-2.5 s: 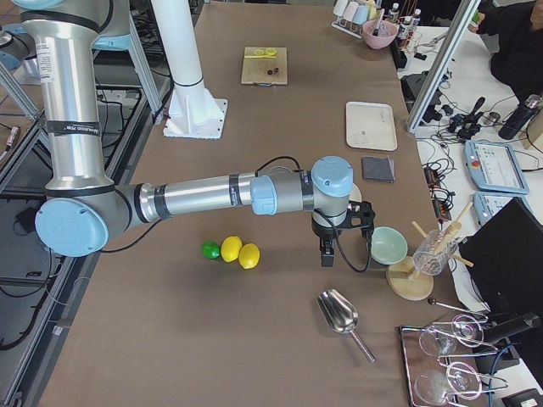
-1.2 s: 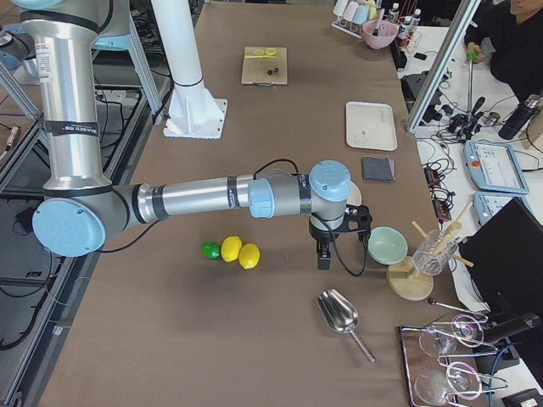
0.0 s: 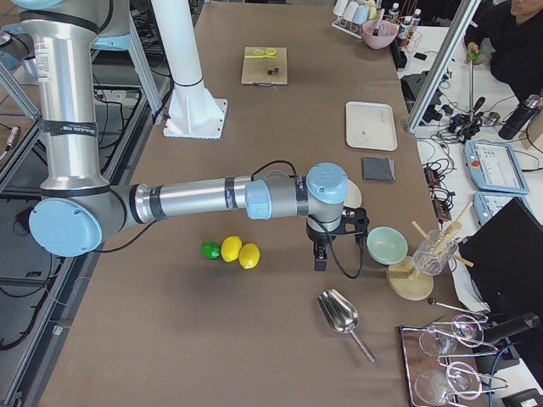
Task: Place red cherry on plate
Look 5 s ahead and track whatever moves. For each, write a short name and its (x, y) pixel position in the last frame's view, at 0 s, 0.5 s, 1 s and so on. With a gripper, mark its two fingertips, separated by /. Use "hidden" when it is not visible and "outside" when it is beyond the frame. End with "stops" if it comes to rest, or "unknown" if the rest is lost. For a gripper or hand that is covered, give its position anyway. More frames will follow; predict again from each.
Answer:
round cream plate: (335, 198) (335, 198) (335, 198) (335, 198) (335, 198) (335, 197) (336, 197) (336, 185) (336, 167) (336, 149) (319, 129)
robot's right gripper: (320, 236)/(319, 265) (322, 235)/(322, 264) (320, 237)/(320, 266) (321, 233)/(322, 261) (333, 206)/(336, 230) (338, 196)/(343, 217) (331, 205)/(335, 225) (331, 210)/(333, 217) (337, 196)/(337, 197) (339, 170)/(339, 171) (321, 138)/(321, 139)

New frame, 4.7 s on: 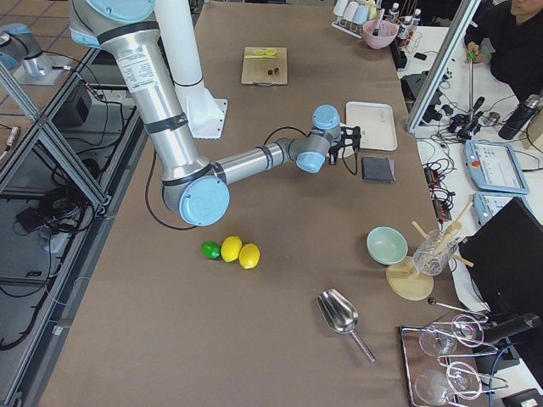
round cream plate: (336, 142) (310, 122) (302, 117) stops
robot's left gripper: outside outside outside outside (323, 11)/(323, 17) (302, 40)/(303, 46) (283, 56)/(286, 64) (277, 62)/(280, 71) (275, 64)/(277, 72) (275, 66)/(276, 70) (276, 66)/(276, 67)
robot's right gripper: (336, 158)/(336, 159) (313, 133)/(313, 134) (302, 128)/(302, 129) (304, 124)/(305, 134) (322, 128)/(322, 147) (331, 141)/(331, 161) (333, 145)/(333, 165) stops

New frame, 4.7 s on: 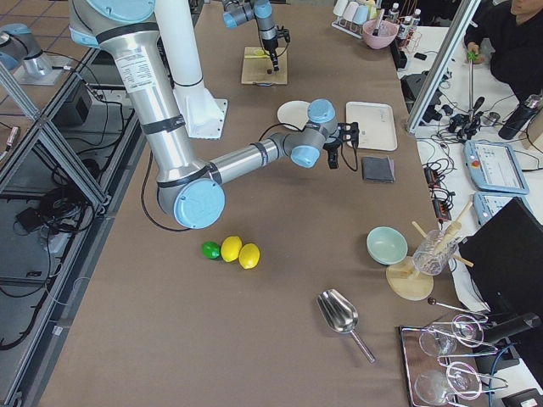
pair of dark red cherries: (273, 71) (279, 73) (285, 74) (286, 83) (283, 98) hidden hidden hidden hidden hidden hidden
robot's left gripper: (275, 67)/(276, 69) (277, 65)/(277, 65) (286, 62)/(286, 62) (287, 77)/(287, 77) (286, 95)/(286, 96) (293, 102)/(293, 102) (299, 106)/(299, 106) (301, 108)/(302, 108) (300, 106)/(303, 107) (304, 93)/(309, 95) (321, 51)/(321, 56)
robot's right gripper: (335, 146)/(335, 166) (335, 147)/(335, 167) (333, 148)/(333, 168) (332, 150)/(332, 170) (331, 151)/(330, 171) (328, 149)/(328, 169) (327, 149)/(327, 170) (326, 149)/(326, 169) (326, 149)/(326, 169) (326, 149)/(326, 169) (328, 163)/(328, 184)

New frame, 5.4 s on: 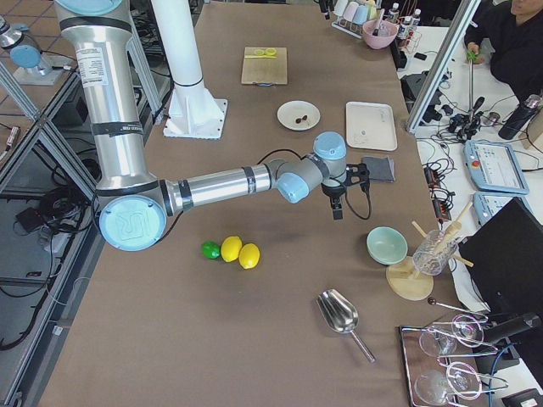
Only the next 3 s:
robot's left gripper: (331, 12)/(327, 20) outside/(324, 1) outside outside stops
robot's right gripper: (334, 191)/(337, 213) (323, 248)/(329, 274) (312, 265)/(315, 295) (309, 243)/(311, 273) stops

